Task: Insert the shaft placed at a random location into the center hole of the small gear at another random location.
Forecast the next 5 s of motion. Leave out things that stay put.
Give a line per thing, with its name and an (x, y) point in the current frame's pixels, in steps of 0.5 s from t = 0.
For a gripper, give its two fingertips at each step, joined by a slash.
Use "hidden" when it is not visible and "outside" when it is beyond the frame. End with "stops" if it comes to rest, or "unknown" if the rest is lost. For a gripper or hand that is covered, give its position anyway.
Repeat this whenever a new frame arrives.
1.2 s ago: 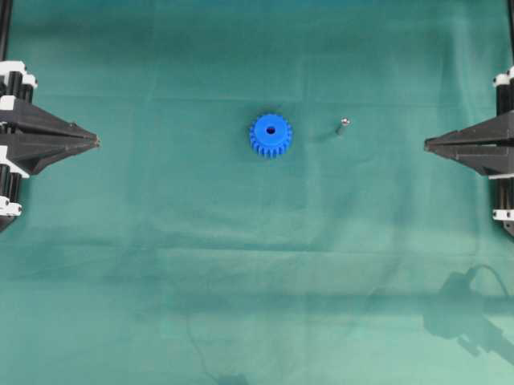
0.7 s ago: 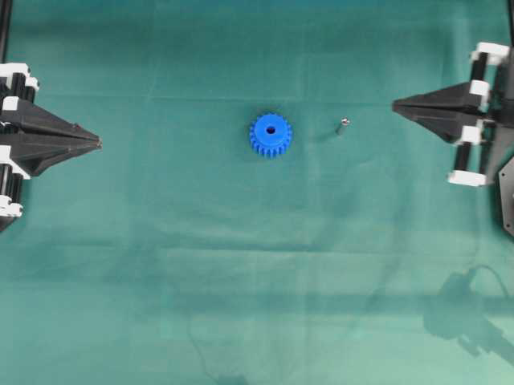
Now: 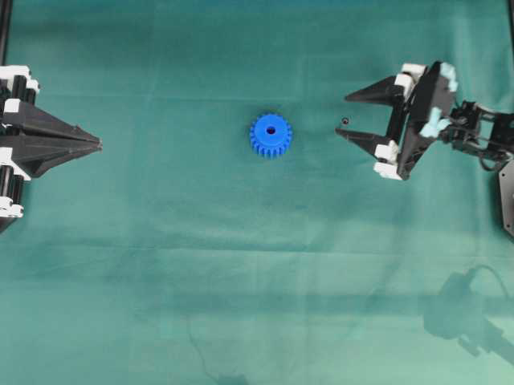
small metal shaft: (342, 127) (343, 124) (343, 122) (346, 117) (334, 111) (283, 114) (269, 116) (266, 121) stops
robot's right gripper: (324, 121)/(337, 82) (320, 124)/(332, 93) (323, 113)/(328, 102) (329, 99)/(334, 88) (317, 95)/(321, 83) (260, 99)/(264, 86) (244, 99)/(247, 86) (245, 109)/(248, 97) (245, 110)/(249, 98) (247, 102)/(251, 90) (246, 107)/(250, 95)

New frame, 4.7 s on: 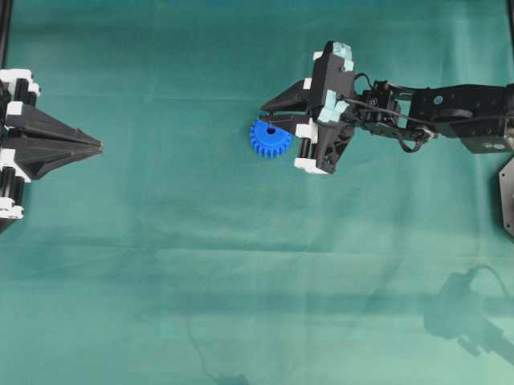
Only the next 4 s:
small metal shaft: (270, 119) (270, 125) (270, 129) stops
robot's right gripper: (247, 103)/(251, 91) (246, 112)/(250, 99) (245, 115)/(249, 103) (246, 120)/(250, 108) (247, 120)/(251, 108) (242, 136)/(255, 94) (242, 114)/(256, 67) (272, 120)/(285, 73) (334, 134)/(345, 86)

